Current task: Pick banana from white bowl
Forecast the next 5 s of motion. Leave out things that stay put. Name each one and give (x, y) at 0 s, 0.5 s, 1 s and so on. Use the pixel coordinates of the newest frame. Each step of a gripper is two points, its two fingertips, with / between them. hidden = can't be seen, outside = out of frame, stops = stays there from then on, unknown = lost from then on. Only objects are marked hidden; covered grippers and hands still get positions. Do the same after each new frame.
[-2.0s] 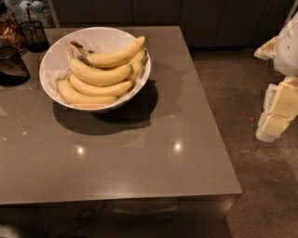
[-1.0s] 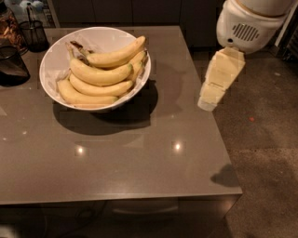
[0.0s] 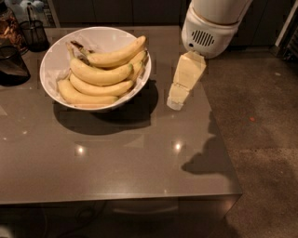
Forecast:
robot gripper: (174, 107)/(192, 38) (152, 107)/(166, 40) (144, 106)/(157, 40) (130, 101)/(146, 43) (115, 95)/(135, 46) (106, 89)/(126, 49) (105, 84)/(122, 51) (101, 84)/(117, 51) (98, 82)/(112, 52) (96, 80)/(108, 53) (93, 82)/(106, 56)

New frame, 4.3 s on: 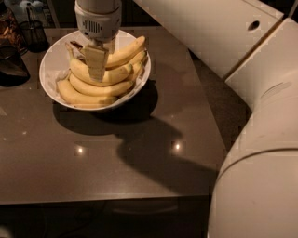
yellow banana: (97, 73) (97, 73) (97, 73) (97, 73) (97, 73) (97, 73) (97, 73) (97, 73) (97, 73) (96, 72) (92, 69)
robot gripper: (96, 80)/(109, 53) (94, 81)/(107, 55) (93, 82)/(105, 57) (94, 83)/(105, 60) (94, 84)/(104, 62) (95, 86)/(105, 66) (97, 89)/(107, 68) (100, 89)/(108, 70) (101, 87)/(108, 70) (103, 86)/(108, 71) (101, 83)/(105, 69)

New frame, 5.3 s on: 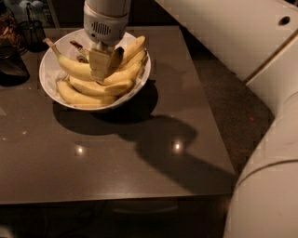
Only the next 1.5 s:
yellow banana: (87, 67) (84, 63) (81, 59) (79, 63)
robot gripper: (98, 81)/(103, 67) (95, 77)/(101, 63) (93, 75)/(100, 60) (90, 83)/(98, 66)

